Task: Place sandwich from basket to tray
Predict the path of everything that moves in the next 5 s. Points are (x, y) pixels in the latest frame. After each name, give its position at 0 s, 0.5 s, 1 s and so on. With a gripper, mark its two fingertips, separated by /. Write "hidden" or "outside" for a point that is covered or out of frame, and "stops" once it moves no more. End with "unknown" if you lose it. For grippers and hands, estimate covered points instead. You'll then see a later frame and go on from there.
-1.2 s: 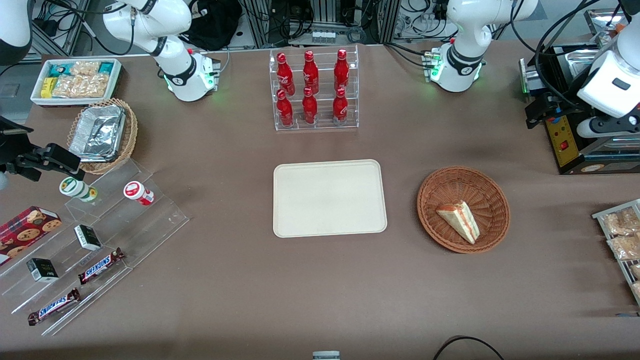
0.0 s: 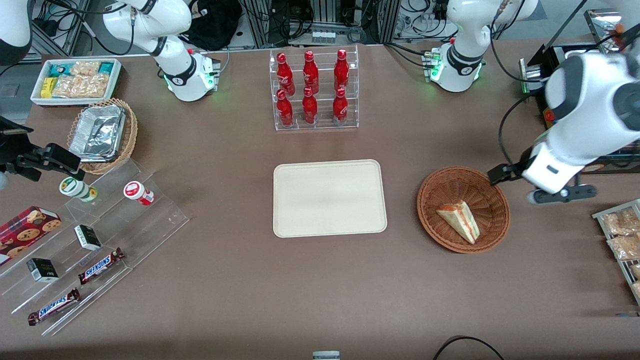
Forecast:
triangular sandwich: (459, 220) (459, 220) (459, 220) (459, 220) (462, 221) (462, 217) (437, 201) (365, 201) (330, 202) stops
gripper: (493, 183)/(526, 178) (464, 198)/(488, 185) (453, 209)/(473, 194) (447, 219)/(466, 204) (452, 220)/(460, 213) (466, 211)/(470, 208) (432, 191)/(437, 188) (349, 182)/(354, 181) (325, 189)/(329, 189) stops

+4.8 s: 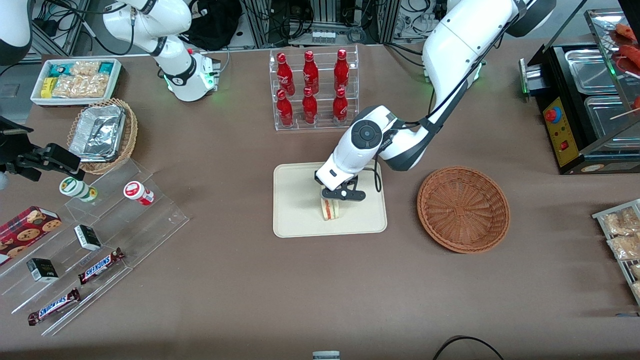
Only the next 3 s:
gripper: (327, 187)/(331, 188) (321, 186)/(334, 187) (318, 183)/(345, 184) (370, 179)/(401, 173) (445, 160)/(481, 151) (497, 142)/(536, 136) (528, 136)/(567, 131)

